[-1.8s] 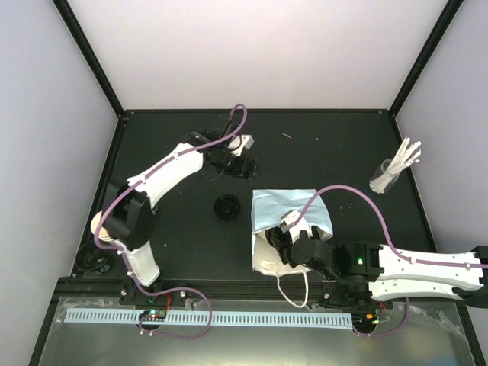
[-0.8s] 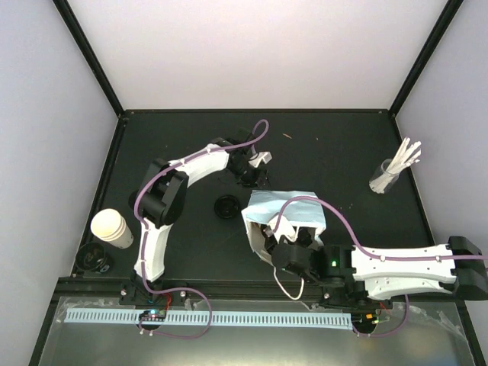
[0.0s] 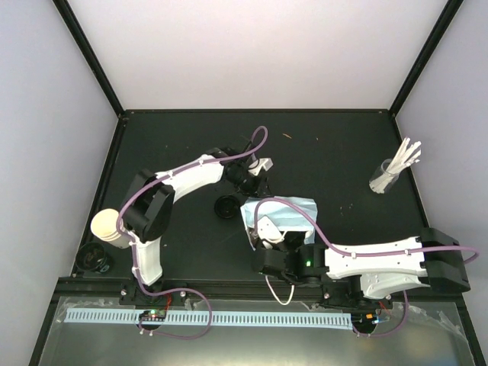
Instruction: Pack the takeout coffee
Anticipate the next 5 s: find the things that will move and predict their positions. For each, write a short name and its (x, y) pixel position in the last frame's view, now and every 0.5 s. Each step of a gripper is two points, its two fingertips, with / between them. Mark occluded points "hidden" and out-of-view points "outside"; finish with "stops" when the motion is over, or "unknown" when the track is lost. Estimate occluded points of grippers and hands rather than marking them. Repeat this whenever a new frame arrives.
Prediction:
light blue paper bag: (280, 226) (279, 223) (281, 214) (278, 203) (279, 199) (280, 197) (279, 197) (280, 195) (282, 194) (288, 200) (288, 201)
left gripper: (269, 194)/(259, 199) (268, 193)/(259, 198) (264, 190)/(255, 195) (248, 179)/(239, 184) (239, 165)/(236, 179) (236, 184)/(234, 198) (240, 201)/(238, 214) (242, 204)/(239, 217) (241, 202)/(238, 215) (240, 199)/(237, 213) (249, 183)/(246, 192)
right gripper: (259, 233)/(274, 226) (260, 224)/(274, 218) (261, 214)/(274, 208) (259, 205)/(272, 200) (260, 196)/(273, 192) (261, 194)/(274, 190) (261, 196)/(274, 191) (262, 191)/(275, 186) (263, 189)/(276, 184) (264, 197)/(276, 189) (274, 197)/(277, 184)

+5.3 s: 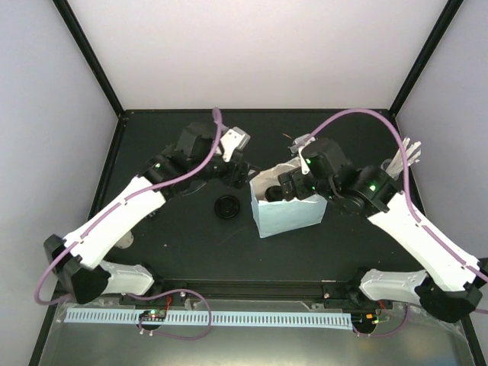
light blue paper bag: (287, 200) (285, 196) (281, 194) (268, 200) (266, 208) (259, 214) (263, 212) (270, 206) (267, 206) (264, 221) (265, 224)
black lidded coffee cup: hidden hidden (289, 196) (272, 194) (271, 202) (266, 209) (270, 207) (277, 201) (266, 201) hidden hidden
white lidded coffee cup: (274, 196) (274, 195) (272, 196) (258, 202) (257, 211) (251, 216) (255, 214) (261, 209) (256, 215) (256, 226) (256, 230)
black plastic lid: (226, 207) (226, 207) (226, 207) hidden (226, 207) hidden hidden (198, 226) stops
left gripper: (257, 170)/(255, 175) (263, 168)/(260, 173) (267, 169)/(263, 173) (259, 183)/(257, 187) (255, 193)/(253, 197) (255, 197)/(253, 200) (255, 195)/(252, 199) (255, 192)/(252, 196) (254, 197)/(252, 201) (254, 214)/(252, 218) (253, 216)/(251, 220)
right gripper: (284, 195)/(280, 179) (294, 197)/(290, 180) (301, 202)/(298, 185) (294, 220)/(296, 206) (282, 236)/(289, 225) (274, 239)/(281, 229) (270, 239)/(278, 229) (268, 238)/(277, 229) (257, 244)/(267, 235) (251, 242)/(265, 234) (250, 242)/(266, 234)

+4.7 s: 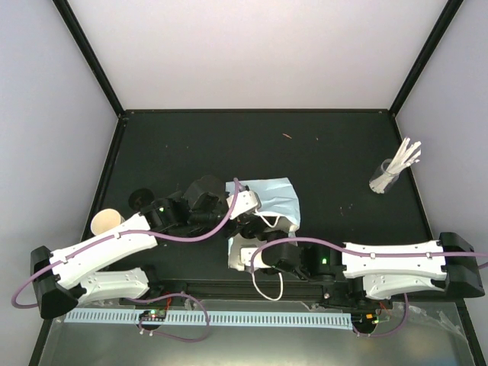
light blue paper bag: (263, 223) (266, 224) (267, 226) (265, 229) (264, 232) (264, 232) (263, 233) (264, 234) (265, 233) (267, 232) (271, 231)
left gripper: (254, 216)/(252, 220) (253, 216)/(250, 220) (252, 217)/(250, 221) (252, 219)/(250, 223) (252, 221)/(249, 225) (252, 221)/(249, 225) (252, 223)/(249, 226) (251, 221)/(249, 225) (252, 219)/(249, 223) (253, 216)/(251, 220) (258, 204)/(255, 208)
right gripper: (249, 242)/(264, 235) (251, 241)/(268, 233) (250, 239)/(269, 230) (249, 237)/(267, 228) (247, 236)/(264, 226) stops

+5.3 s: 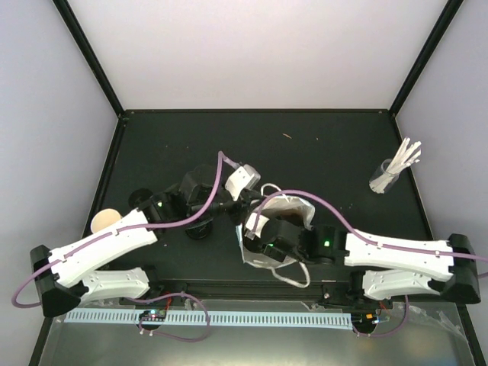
light blue paper bag: (274, 230) (261, 204) (252, 187) (247, 186) (249, 188) (246, 189) (246, 191) (244, 199) (247, 203) (248, 211) (249, 218)
black lidded coffee cup: hidden hidden (257, 193) (250, 189) (254, 191) (250, 192) (254, 195) (256, 201) (258, 203) (258, 204) (250, 211)
white lidded coffee cup: (258, 236) (268, 202) (322, 172) (319, 186) (312, 200) (314, 196) (311, 198) (311, 198) hidden (311, 198) (311, 198)
brown cardboard cup carrier: hidden (258, 205) (250, 197) (247, 197) (248, 198) (247, 199) (245, 201) (243, 204) (246, 205) (245, 204) (245, 211)
left gripper: (261, 196)/(258, 200) (253, 184)/(251, 188) (230, 170)/(228, 174) (223, 170)/(221, 173) (227, 176)/(226, 179) (231, 176)/(229, 179) (229, 171)/(227, 175) (231, 182)/(229, 185) (229, 188)/(227, 192) (232, 187)/(230, 191) (235, 203)/(233, 207)
right gripper: (249, 242)/(262, 229) (271, 213)/(279, 198) (326, 185)/(333, 168) (322, 196)/(324, 176) (318, 206)/(320, 186) (314, 191)/(315, 171) (287, 175)/(284, 158) (270, 207)/(270, 192) (283, 203)/(283, 189) (258, 228)/(268, 218) (253, 246)/(265, 238)

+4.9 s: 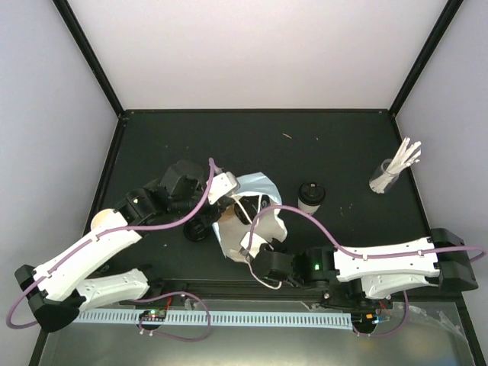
light blue paper bag: (249, 216) (250, 222) (252, 218) (250, 213) (248, 214) (249, 220) (248, 221) (246, 216) (240, 202) (226, 173) (225, 171)
black lidded coffee cup: (251, 209) (254, 217) (261, 213) hidden hidden hidden hidden (245, 217) (249, 217) (259, 217) (252, 253)
black plastic lid: (197, 228) (197, 228) (197, 228) (194, 229) (190, 230) (188, 231) stops
brown cardboard cup carrier: (245, 209) (245, 214) (247, 214) hidden hidden hidden hidden hidden (240, 199) (227, 182) (227, 179)
left gripper: (234, 200)/(232, 204) (237, 210)/(235, 214) (237, 208)/(235, 212) (236, 207)/(233, 211) (236, 211)/(234, 215) (238, 217)/(237, 220) (238, 218)/(237, 221) (236, 209)/(234, 213) (228, 189)/(226, 193) (214, 159)/(213, 163) (212, 157)/(211, 160)
right gripper: (255, 247)/(266, 239) (249, 234)/(264, 226) (252, 220)/(268, 211) (251, 214)/(267, 205) (243, 217)/(258, 207) (238, 223)/(253, 211) (240, 225)/(254, 214) (249, 227)/(258, 216) (260, 226)/(265, 217) (272, 231)/(275, 222) (264, 257)/(266, 250)

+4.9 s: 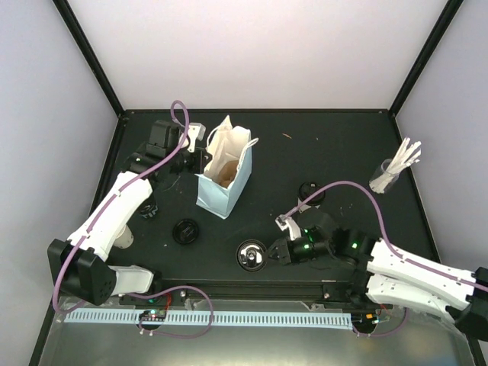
light blue paper bag: (225, 171) (226, 171) (225, 171) (222, 172) (220, 173) (218, 173) (217, 172) (219, 172) (220, 180) (225, 189) (233, 203)
black lidded coffee cup: (252, 254) (254, 250) (255, 244) (255, 244) (255, 244) (255, 244) (255, 244) (245, 219) (264, 158) (242, 193) (254, 235)
brown cardboard cup carrier: (226, 179) (227, 179) (226, 179) (225, 179) (223, 179) (222, 178) (220, 178) (222, 180) (220, 190) (228, 198) (233, 195)
left gripper: (212, 156)/(211, 160) (211, 158)/(210, 161) (211, 158)/(210, 161) (211, 159)/(210, 162) (210, 160)/(209, 163) (211, 159)/(210, 163) (212, 158)/(211, 162) (208, 151)/(206, 155) (211, 158)/(209, 162) (221, 165)/(219, 169) (230, 177)/(228, 181)
right gripper: (265, 257)/(266, 250) (263, 254)/(265, 247) (264, 248)/(268, 240) (256, 246)/(266, 245) (249, 243)/(263, 251) (245, 242)/(262, 253) (245, 241)/(262, 252) (239, 223)/(254, 231) (265, 174)/(279, 153) (238, 205)/(249, 189) (246, 241)/(262, 234)

